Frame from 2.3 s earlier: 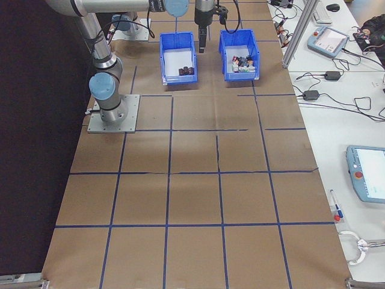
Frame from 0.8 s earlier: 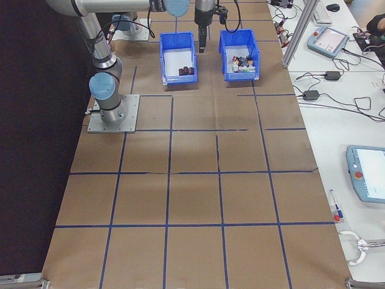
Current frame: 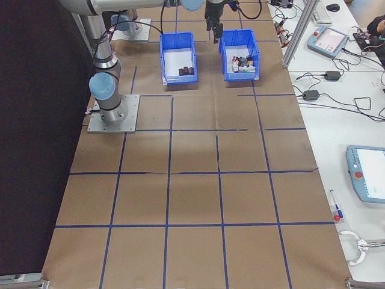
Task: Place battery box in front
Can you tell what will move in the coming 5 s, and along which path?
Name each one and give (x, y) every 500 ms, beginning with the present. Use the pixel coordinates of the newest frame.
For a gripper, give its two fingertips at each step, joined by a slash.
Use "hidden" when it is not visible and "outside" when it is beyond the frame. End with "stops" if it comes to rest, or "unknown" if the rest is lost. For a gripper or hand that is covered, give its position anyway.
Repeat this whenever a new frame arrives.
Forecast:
blue bin with dark batteries: (179, 58) (179, 58) (179, 58) (179, 58) (179, 58) (179, 58) (178, 58) (177, 60) (179, 57) (188, 47) (198, 38)
blue bin with colorful buttons: (239, 55) (239, 55) (239, 55) (239, 55) (239, 55) (239, 55) (240, 54) (244, 53) (248, 57) (253, 70) (259, 83)
robot's left gripper: outside/(199, 5) (181, 9)/(187, 17) (165, 21)/(177, 28) (155, 38)/(169, 40) (152, 46)/(166, 46) (153, 49)/(167, 49) (158, 54)/(163, 54) (160, 57)/(160, 57) (162, 55)/(162, 55) (171, 42)/(171, 42) (183, 32)/(183, 32)
robot's right gripper: (209, 32)/(215, 44) (213, 28)/(225, 37) (217, 23)/(233, 27) (216, 20)/(232, 21) (214, 34)/(228, 34) (219, 44)/(233, 43) (225, 50)/(228, 50) (229, 49)/(229, 49) (234, 47)/(234, 47) (244, 59)/(244, 59) (241, 74)/(241, 74)

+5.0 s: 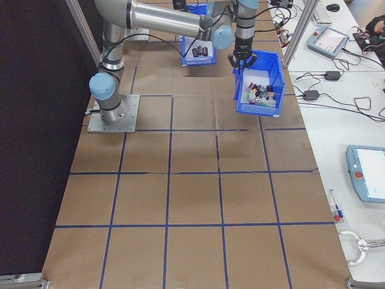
blue bin with dark batteries: (198, 37) (210, 36) (220, 40) (230, 45) (240, 50) (239, 53) (238, 56) stops
blue bin with colorful buttons: (259, 84) (250, 88) (240, 91) (230, 93) (220, 96) (215, 97) (211, 98) (205, 94) (199, 88) (193, 82) (191, 72)
robot's left gripper: (183, 32)/(183, 32) (200, 30)/(200, 30) (215, 35)/(215, 35) (220, 41)/(220, 41) (221, 46)/(227, 46) (219, 46)/(233, 46) (219, 42)/(233, 42) (215, 24)/(228, 26) (209, 1)/(215, 7) outside outside
robot's right gripper: (240, 74)/(240, 74) (224, 80)/(224, 80) (207, 81)/(207, 81) (201, 87)/(201, 87) (199, 90)/(199, 90) (199, 90)/(199, 90) (195, 91)/(195, 91) (184, 91)/(184, 91) (177, 86)/(177, 86) (176, 77)/(176, 77) (175, 67)/(175, 67)

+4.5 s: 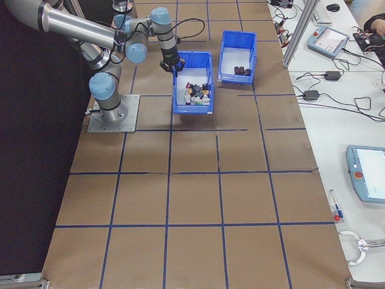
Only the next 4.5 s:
blue bin with colorful buttons: (193, 82) (191, 73) (189, 64) (187, 64) stops
robot's right gripper: (176, 78)/(176, 78) (175, 67)/(175, 67) (173, 59)/(173, 59) (172, 57)/(172, 57) (164, 57)/(178, 56) (167, 53)/(182, 52) (176, 45)/(191, 46) (193, 41)/(205, 49) (202, 42)/(207, 53) (211, 44)/(210, 56)

